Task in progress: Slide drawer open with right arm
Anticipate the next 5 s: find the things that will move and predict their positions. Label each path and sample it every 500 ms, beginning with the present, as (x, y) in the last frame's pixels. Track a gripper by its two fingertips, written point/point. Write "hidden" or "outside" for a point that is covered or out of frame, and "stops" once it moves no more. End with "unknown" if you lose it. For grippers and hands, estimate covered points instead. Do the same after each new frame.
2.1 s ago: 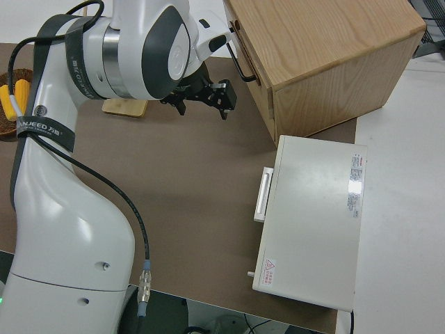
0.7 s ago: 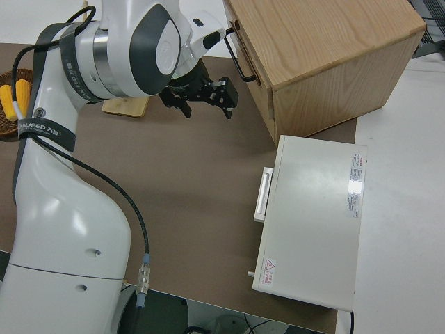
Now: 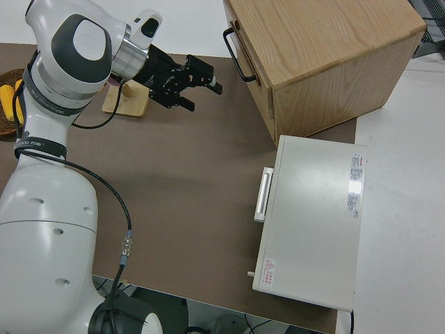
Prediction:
wooden drawer with black handle: (300, 46) (300, 46) (300, 46) (300, 46) (300, 46) (300, 46) (300, 46) (292, 49) (275, 56) (256, 63) (235, 71)
small green carton: hidden hidden hidden hidden hidden hidden hidden hidden (264, 68) (251, 73) (231, 80)
robot's right gripper: (222, 92)/(196, 108) (227, 65)/(211, 89) (223, 42)/(216, 69) (222, 42)/(224, 69) (229, 38)/(233, 64) (237, 43)/(240, 61) (242, 51)/(242, 56) (239, 52)/(239, 57) (219, 59)/(221, 64) (196, 68)/(198, 73) (170, 79)/(172, 83)

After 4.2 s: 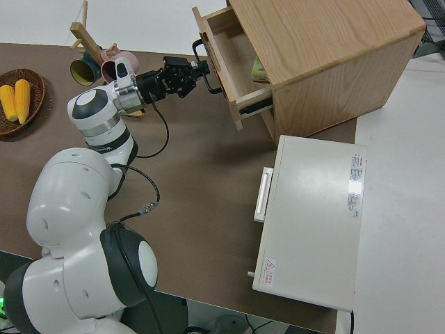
wooden drawer with black handle: (268, 58) (248, 66) (227, 74) (208, 81) (207, 83) stops
small green carton: (264, 68) (243, 76) (223, 83) (204, 90) (203, 91) stops
robot's right gripper: (208, 63)/(209, 68) (190, 71)/(192, 75) (162, 82)/(164, 86) (145, 88)/(148, 92) (142, 89)/(145, 93) (133, 86)/(139, 95) (117, 77)/(131, 98) (119, 81)/(130, 102) (120, 93)/(117, 110) (144, 104)/(121, 110) (184, 109)/(149, 105)

